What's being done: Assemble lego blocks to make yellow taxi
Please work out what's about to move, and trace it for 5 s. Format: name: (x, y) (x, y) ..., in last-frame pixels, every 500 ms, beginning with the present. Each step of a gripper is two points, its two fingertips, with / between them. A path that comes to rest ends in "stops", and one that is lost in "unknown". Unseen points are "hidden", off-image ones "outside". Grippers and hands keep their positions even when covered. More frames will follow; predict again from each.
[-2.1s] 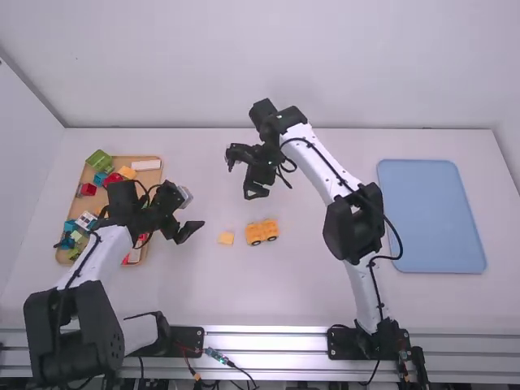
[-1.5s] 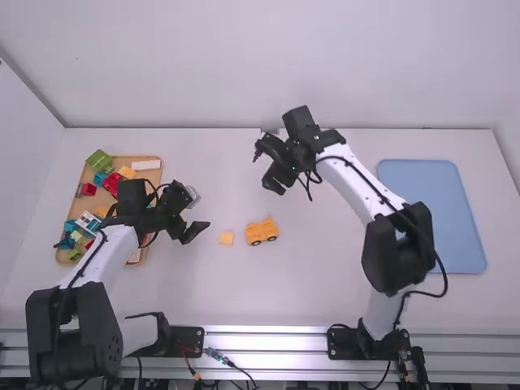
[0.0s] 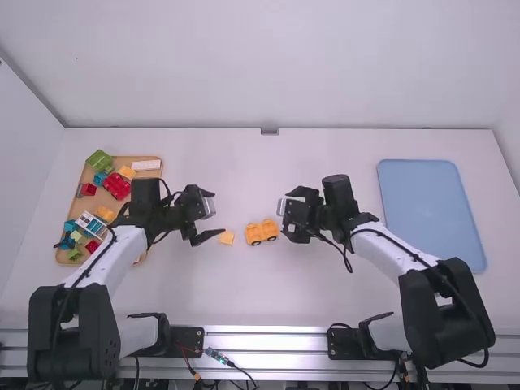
robot's left gripper: (215, 195)/(224, 228) (220, 204)/(228, 238) (220, 204)/(228, 238) (222, 206)/(229, 238) (223, 208)/(230, 240) (225, 212)/(231, 244) (224, 213)/(229, 245) (226, 219)/(231, 250) (230, 221)/(230, 251) (231, 216)/(230, 247) (231, 221)/(230, 246)
robot's right gripper: (282, 229)/(286, 196) (278, 230)/(283, 196) (274, 232)/(272, 201) (267, 241)/(261, 211) (265, 244)/(262, 214) (263, 245)/(260, 217) (263, 242)/(260, 222) (263, 240)/(261, 223) (263, 238)/(263, 221) (265, 241)/(266, 221) (266, 242)/(268, 221)

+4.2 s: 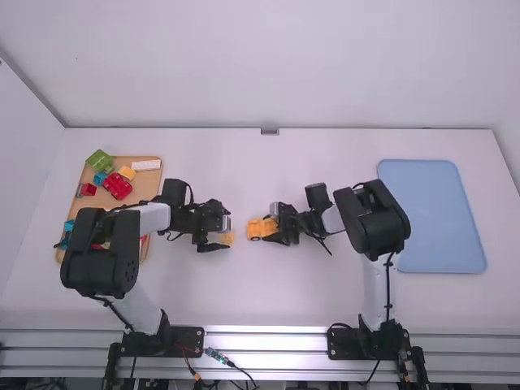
small yellow block: (227, 238) (227, 238) (227, 238) (227, 238) (227, 238) (227, 238) (227, 238) (227, 237) (227, 234) (229, 225) (235, 219)
robot's left gripper: (231, 216)/(229, 247) (232, 217)/(230, 248) (231, 220)/(229, 247) (232, 219)/(230, 249) (231, 225)/(230, 246) (229, 227)/(228, 245) (230, 231)/(229, 249) (230, 229)/(229, 243) (230, 233)/(230, 241) (232, 221)/(232, 228) (237, 214)/(237, 222)

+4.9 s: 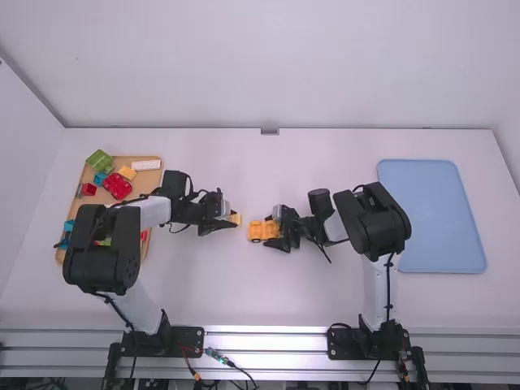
small yellow block: (234, 219) (240, 222) (247, 225) (253, 228) (255, 232) stops
robot's left gripper: (237, 216)/(237, 224) (242, 215)/(243, 223) (254, 223)/(255, 231) (256, 222)/(256, 230) (259, 223)/(259, 231) (258, 228)/(258, 236) stops

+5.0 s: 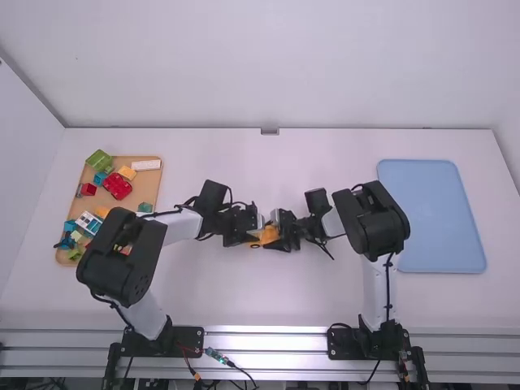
robot's left gripper: (258, 226)/(259, 239) (258, 217)/(260, 248) (259, 219)/(260, 247) (260, 220)/(260, 235) (259, 228)/(259, 228) (259, 227)/(259, 227) (258, 230)/(258, 230) (258, 232)/(258, 232) stops

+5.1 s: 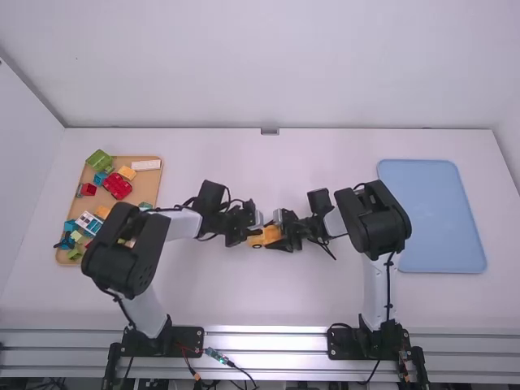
robot's left gripper: (261, 233)/(261, 233) (259, 232)/(259, 232) (248, 204)/(248, 205) (240, 187)/(244, 217) (207, 155)/(225, 184) (136, 151)/(169, 164) (133, 152)/(168, 156) (120, 153)/(154, 143) (109, 162)/(137, 145) (114, 175)/(136, 154) (119, 173)/(136, 153)
robot's right gripper: (266, 245)/(265, 227) (266, 244)/(265, 227) (266, 244)/(266, 226) (266, 240)/(267, 219) (267, 242)/(269, 214) (284, 223)/(298, 199) (290, 205)/(310, 183) stops

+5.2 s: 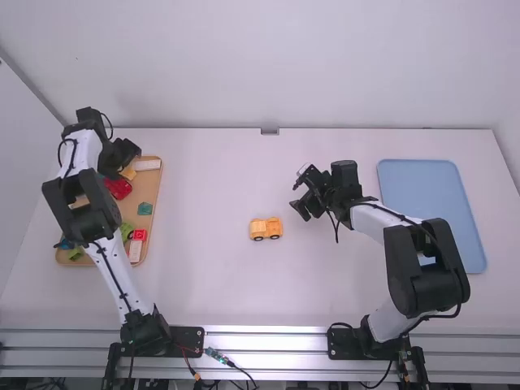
robot's left gripper: (123, 176)/(139, 157) (129, 179)/(142, 163) (122, 183)/(136, 166) (120, 183)/(132, 169) (121, 183)/(131, 171) (120, 183)/(132, 170) (122, 184)/(132, 174) (120, 186)/(133, 173) (123, 182)/(128, 177) (124, 182)/(129, 177) (122, 174)/(128, 169)

